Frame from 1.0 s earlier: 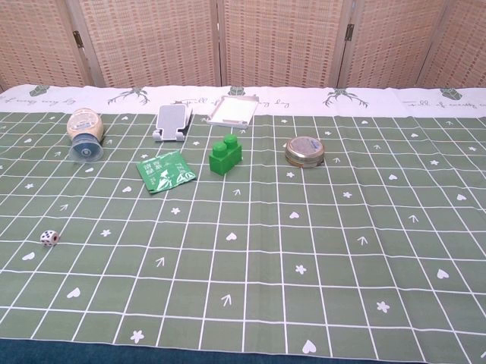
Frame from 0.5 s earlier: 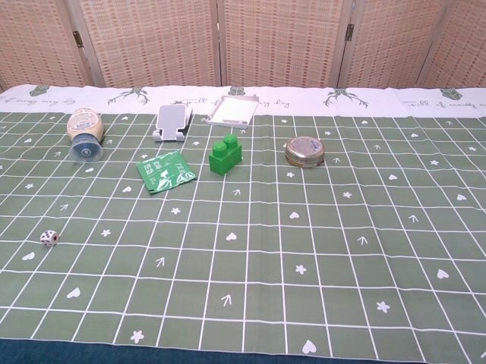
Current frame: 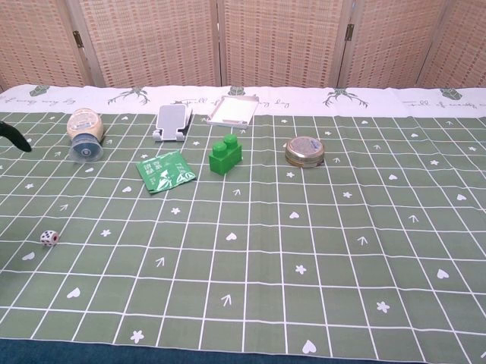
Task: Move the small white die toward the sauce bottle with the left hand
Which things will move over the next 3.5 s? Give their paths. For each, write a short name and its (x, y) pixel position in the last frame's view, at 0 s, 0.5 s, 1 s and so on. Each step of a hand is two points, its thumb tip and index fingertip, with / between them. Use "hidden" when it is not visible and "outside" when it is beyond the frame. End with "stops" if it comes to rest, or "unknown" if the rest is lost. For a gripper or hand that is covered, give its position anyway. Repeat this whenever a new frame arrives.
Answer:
small white die: (49, 238) (49, 238) (49, 238) (50, 238) (61, 217) (86, 166) (124, 142) hidden
left robot hand: (0, 209)/(29, 149) (38, 237)/(68, 203) (44, 245)/(61, 221) (45, 245)/(55, 227) (52, 219)/(63, 201) (67, 162)/(86, 129) (56, 144)/(67, 66) outside

